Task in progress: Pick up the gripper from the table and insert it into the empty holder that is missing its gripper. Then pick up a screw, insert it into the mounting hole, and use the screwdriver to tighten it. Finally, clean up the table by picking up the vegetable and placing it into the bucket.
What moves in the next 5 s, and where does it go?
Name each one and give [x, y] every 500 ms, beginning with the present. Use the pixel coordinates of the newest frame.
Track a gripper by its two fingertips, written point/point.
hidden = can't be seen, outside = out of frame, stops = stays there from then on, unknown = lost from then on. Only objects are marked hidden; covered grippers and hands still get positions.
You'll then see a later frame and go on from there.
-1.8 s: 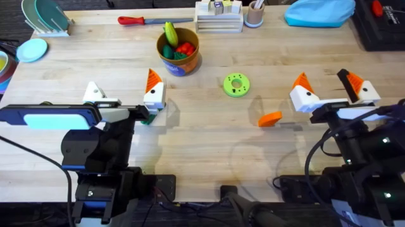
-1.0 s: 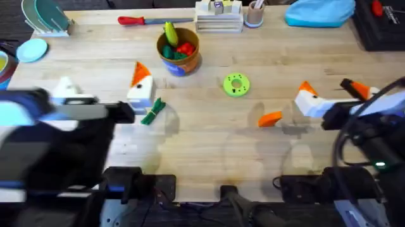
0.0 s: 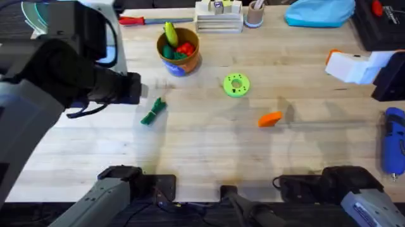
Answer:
left gripper: [104, 66]/[144, 88] [79, 38]/[156, 62] [62, 17]/[166, 44] [82, 29]/[177, 59] [122, 56]/[198, 81] [138, 65]/[206, 92] [155, 75]/[214, 103] [168, 83]/[220, 112] stops
right gripper: [332, 50]/[389, 50] [332, 50]/[389, 50] [332, 50]/[389, 50] [332, 50]/[389, 50] [332, 50]/[389, 50] [332, 50]/[389, 50] [332, 50]/[389, 50] [328, 54]/[383, 53] [304, 76]/[344, 66] [268, 120]/[289, 89] [268, 128]/[281, 94]

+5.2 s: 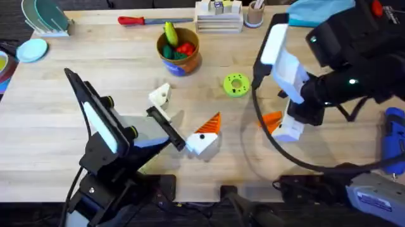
orange gripper finger: [270, 119] [270, 119] [269, 115] [269, 103] [240, 86] [210, 102] [199, 94] [196, 96] [193, 100] [188, 100] [187, 103]
left gripper: [168, 83]/[220, 112] [168, 83]/[220, 112] [168, 83]/[220, 112] [168, 83]/[220, 112] [171, 85]/[222, 115] [182, 90]/[228, 128] [182, 91]/[228, 127] [180, 90]/[227, 125] [180, 89]/[227, 125] [180, 89]/[227, 125] [191, 95]/[229, 129]
right gripper: [268, 129]/[280, 95] [268, 126]/[277, 101] [272, 113]/[274, 107] [272, 103]/[274, 97] [245, 87]/[247, 84] [212, 99]/[216, 105] [204, 90]/[208, 97] [202, 92]/[205, 99] [199, 94]/[203, 101] [191, 94]/[195, 101] [185, 99]/[190, 106]

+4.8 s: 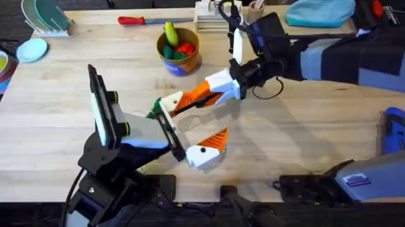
orange gripper finger: [187, 102] [188, 104] [189, 105] [189, 106] [190, 106] [190, 106] [190, 106] [190, 106] [190, 106] [192, 109] [196, 114]
left gripper: [182, 91]/[228, 128] [206, 101]/[230, 131] [207, 102]/[230, 131] [208, 102]/[230, 131] [209, 103]/[230, 131] [209, 103]/[230, 131] [209, 103]/[230, 131] [209, 103]/[230, 131] [209, 103]/[230, 131] [212, 106]/[231, 136] [217, 112]/[233, 147]
right gripper: [187, 96]/[191, 103] [182, 103]/[189, 110] [196, 94]/[204, 101] [211, 85]/[219, 91] [223, 84]/[232, 89] [229, 89]/[236, 92] [232, 90]/[236, 92] [231, 80]/[234, 82] [223, 70]/[226, 72] [206, 82]/[209, 84] [186, 112]/[189, 113]

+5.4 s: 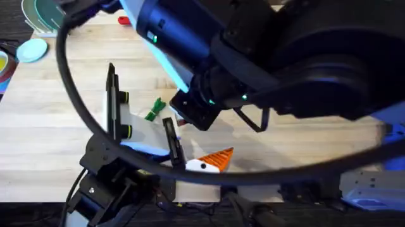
orange gripper finger: [196, 114] [196, 114] hidden hidden [198, 114] [199, 116] [203, 124] [206, 129] stops
small black screw: hidden hidden hidden hidden [187, 111] [187, 113] [190, 122] [191, 128] stops
left gripper: [217, 113]/[234, 148] [217, 113]/[234, 148] [217, 113]/[234, 148] [217, 113]/[234, 148] [218, 113]/[234, 148] [218, 116]/[232, 145] [222, 124]/[227, 135] [225, 129]/[225, 131] stops
right gripper: [185, 112]/[189, 113] [185, 111]/[189, 112] [185, 111]/[189, 112] [210, 94]/[232, 82] [257, 83]/[299, 55] [280, 141]/[304, 109] [274, 158]/[292, 121] [298, 130]/[320, 103] [339, 90]/[367, 82] [369, 114]/[404, 113] [379, 122]/[404, 125]

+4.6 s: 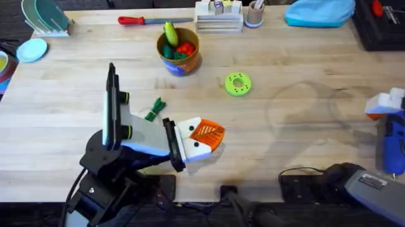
blue electric screwdriver: [394, 142] [394, 142] [391, 141] [388, 140] [387, 140] [383, 95] [367, 42] [318, 13] [257, 25] [219, 52] [192, 68]
right gripper: [370, 117]/[404, 117] [379, 122]/[404, 125] [378, 123]/[404, 128] [377, 123]/[403, 131] [376, 123]/[402, 133] [381, 75]/[402, 86] [371, 23]/[390, 30] [320, 0]/[340, 0] [255, 8]/[271, 1] [212, 34]/[222, 14] [178, 68]/[184, 43]

